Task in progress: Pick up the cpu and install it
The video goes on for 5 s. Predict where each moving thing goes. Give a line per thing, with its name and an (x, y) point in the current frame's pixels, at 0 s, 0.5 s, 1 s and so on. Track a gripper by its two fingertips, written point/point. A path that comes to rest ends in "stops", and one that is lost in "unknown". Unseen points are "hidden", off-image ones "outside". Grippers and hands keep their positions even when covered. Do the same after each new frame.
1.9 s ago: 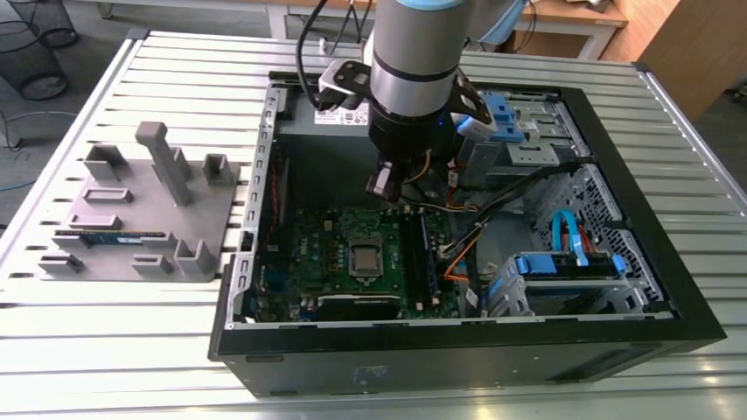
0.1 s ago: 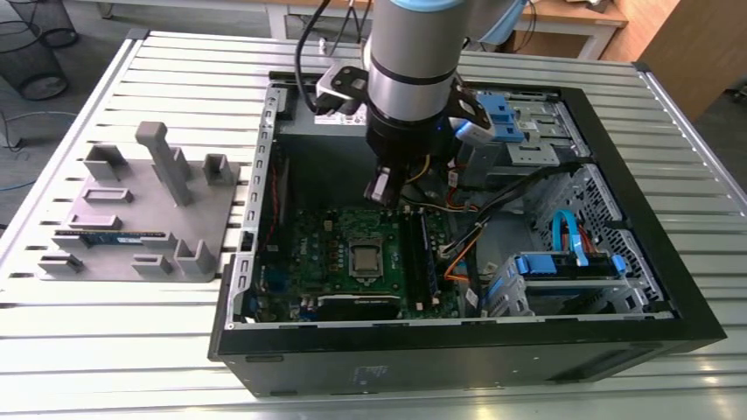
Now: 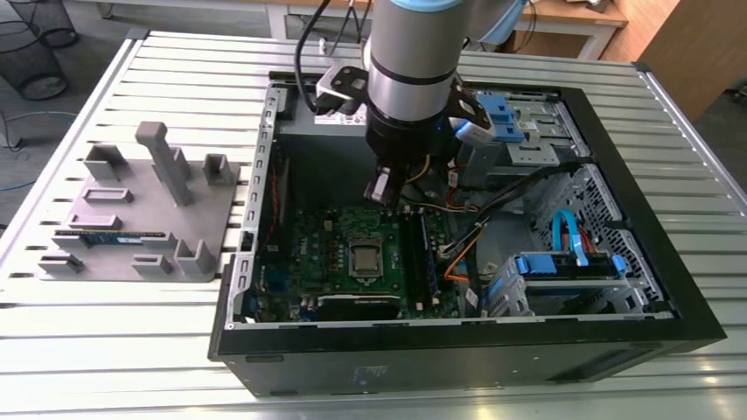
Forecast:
gripper: (392, 207)/(391, 207) (392, 212)/(392, 212) (392, 219)/(392, 219) (393, 225)/(393, 225) (393, 230)/(393, 230) (393, 231)/(393, 231) (393, 231)/(393, 232) (393, 234)/(392, 234) (392, 235)/(392, 236) (390, 238)/(389, 238) (389, 241)/(389, 241)

